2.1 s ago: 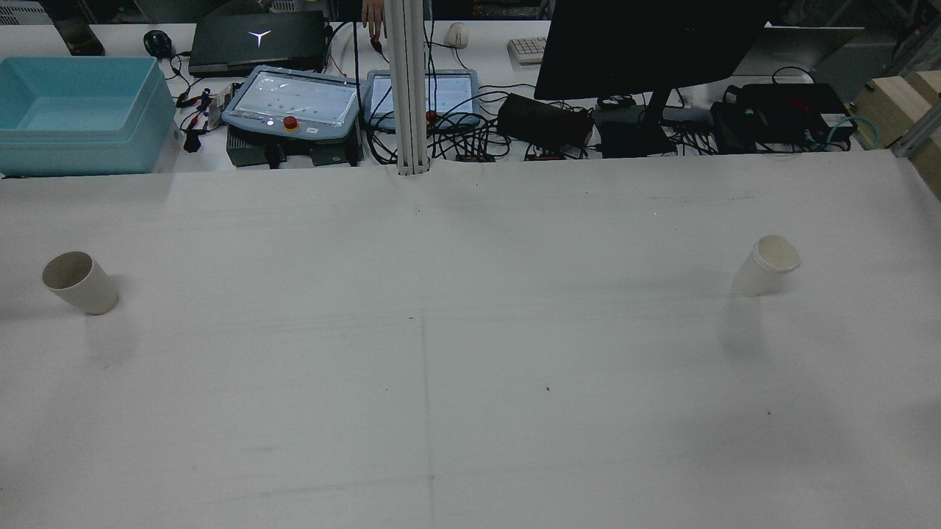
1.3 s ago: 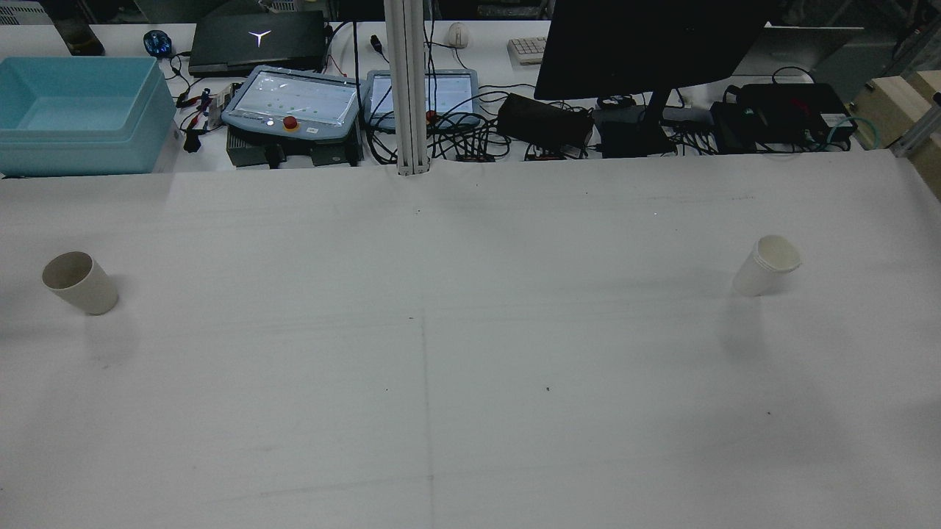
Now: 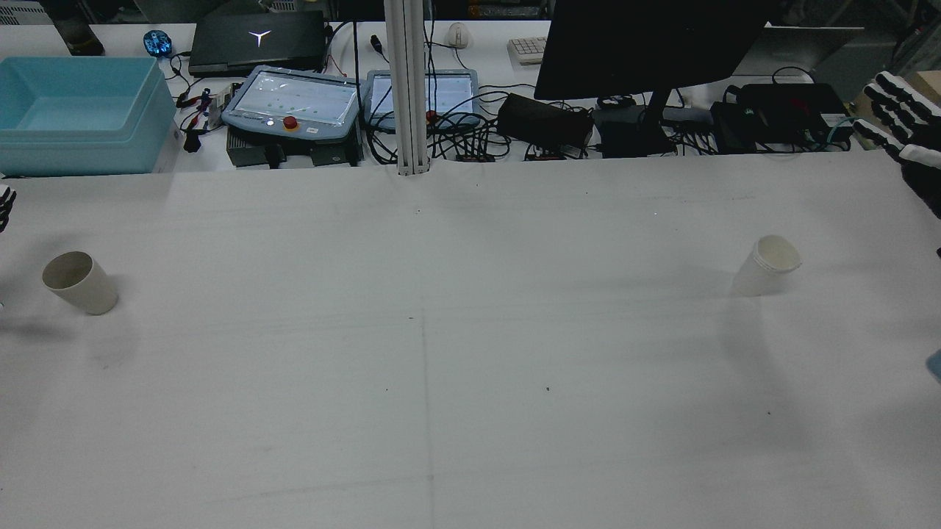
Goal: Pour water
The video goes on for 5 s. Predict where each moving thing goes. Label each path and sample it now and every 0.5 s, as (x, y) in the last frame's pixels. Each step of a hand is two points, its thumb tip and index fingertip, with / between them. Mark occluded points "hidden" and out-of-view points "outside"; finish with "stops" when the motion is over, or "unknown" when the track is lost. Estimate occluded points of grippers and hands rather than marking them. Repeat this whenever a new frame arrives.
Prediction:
white paper cup: (81, 282) (81, 282) (80, 282) (79, 282) (79, 282) (91, 284) (89, 285) (88, 286) (81, 282) (69, 270) (66, 260)
left robot hand: (3, 306)/(10, 187) (36, 319)/(43, 201) (62, 327)/(71, 209) (76, 326)/(88, 211) (86, 318)/(98, 206) (103, 320)/(115, 212) (102, 321)/(121, 220) (101, 323)/(127, 229) (99, 313)/(128, 234) (99, 290)/(122, 232) (100, 280)/(123, 223)
right robot hand: (900, 153)/(881, 72) (892, 157)/(871, 78) (883, 162)/(861, 82) (877, 165)/(856, 84) (876, 165)/(856, 84) (876, 165)/(857, 84) (877, 165)/(858, 83) (879, 166)/(859, 83) (885, 178)/(869, 97) (885, 210)/(877, 135) (834, 249)/(832, 182)

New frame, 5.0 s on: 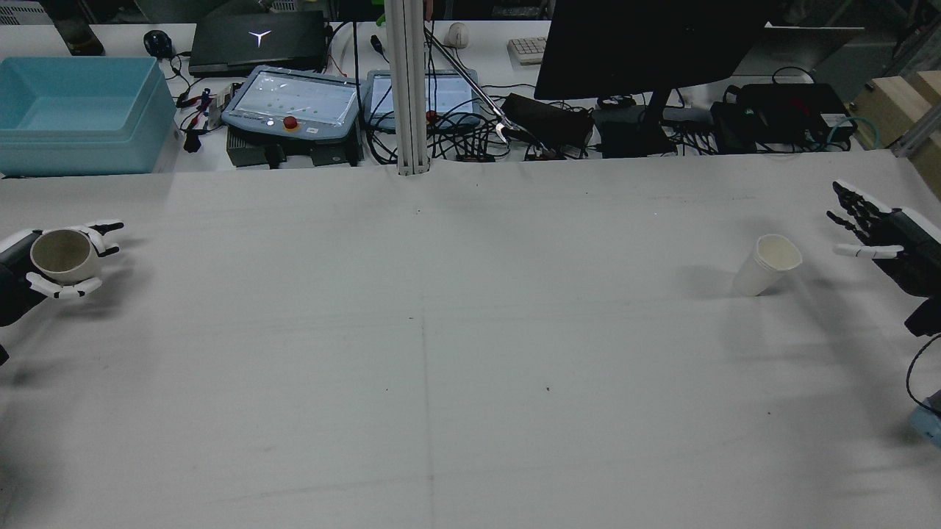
white paper cup: (66, 260) (51, 250) (41, 247) (42, 245) (40, 244) (39, 244) (37, 245) (36, 245) (41, 241) (51, 234) (64, 228)
white paper cup: (767, 264) (768, 265) (773, 269) (771, 266) (768, 264) (767, 264) (763, 264) (760, 262) (763, 240) (768, 207) (772, 173)
left robot hand: (100, 281)/(124, 223) (86, 272)/(110, 214) (78, 267)/(102, 210) (77, 265)/(102, 208) (77, 264)/(101, 207) (76, 264)/(99, 207) (74, 265)/(98, 207) (73, 267)/(96, 207) (78, 263)/(102, 203) (87, 256)/(111, 197) (99, 250)/(124, 191)
right robot hand: (835, 248)/(834, 182) (788, 261)/(782, 184) (790, 273)/(780, 194) (790, 273)/(778, 192) (787, 275)/(775, 193) (770, 284)/(761, 201) (746, 286)/(738, 207) (738, 279)/(731, 210) (740, 253)/(731, 188) (742, 217)/(731, 150) (744, 181)/(731, 112)

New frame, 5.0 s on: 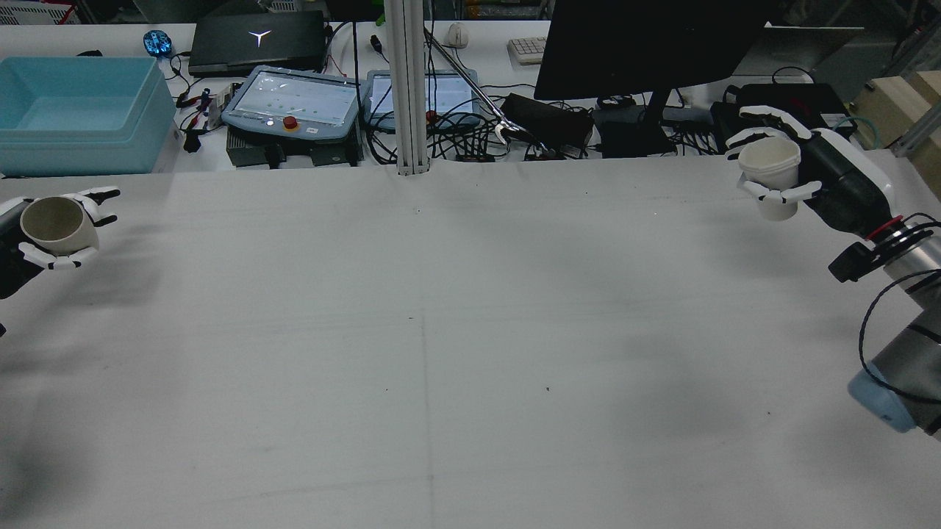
white paper cup: (60, 228) (199, 233) (369, 245) (467, 267) (483, 251) (410, 225) (286, 206) (133, 215) (23, 244) (11, 267) (5, 277)
white paper cup: (772, 175) (777, 108) (757, 80) (628, 132) (577, 165) (653, 142) (825, 68) (906, 88) (900, 161) (862, 200) (840, 215)
left robot hand: (96, 250)/(121, 191) (225, 258)/(253, 202) (386, 279)/(415, 222) (476, 305)/(507, 251) (491, 288)/(521, 237) (423, 258)/(455, 208) (308, 237)/(344, 186) (161, 242)/(202, 188) (53, 268)/(96, 210) (39, 291)/(80, 230) (33, 301)/(71, 237)
right robot hand: (744, 182)/(731, 113) (741, 122)/(725, 52) (718, 93)/(694, 25) (593, 143)/(565, 99) (543, 177)/(513, 143) (614, 148)/(586, 117) (777, 60)/(750, 34) (861, 88)/(852, 39) (864, 174)/(872, 97) (830, 211)/(839, 136) (809, 230)/(827, 155)

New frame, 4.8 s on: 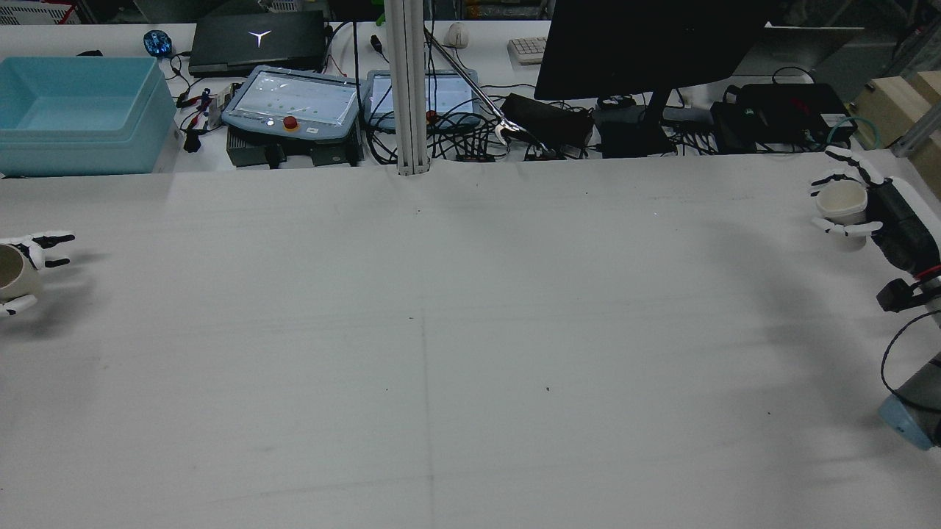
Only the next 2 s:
white paper cup: (7, 275) (3, 280) (19, 287) (77, 281) (124, 276)
white paper cup: (844, 212) (836, 220) (828, 235) stops
left robot hand: (35, 298)/(75, 237) (32, 303)/(68, 238) (43, 311)/(78, 243) (30, 292)/(74, 233) (21, 276)/(71, 225)
right robot hand: (813, 220)/(825, 150) (806, 240)/(830, 159) (820, 240)/(841, 156) (834, 232)/(856, 140) (845, 225)/(868, 128)

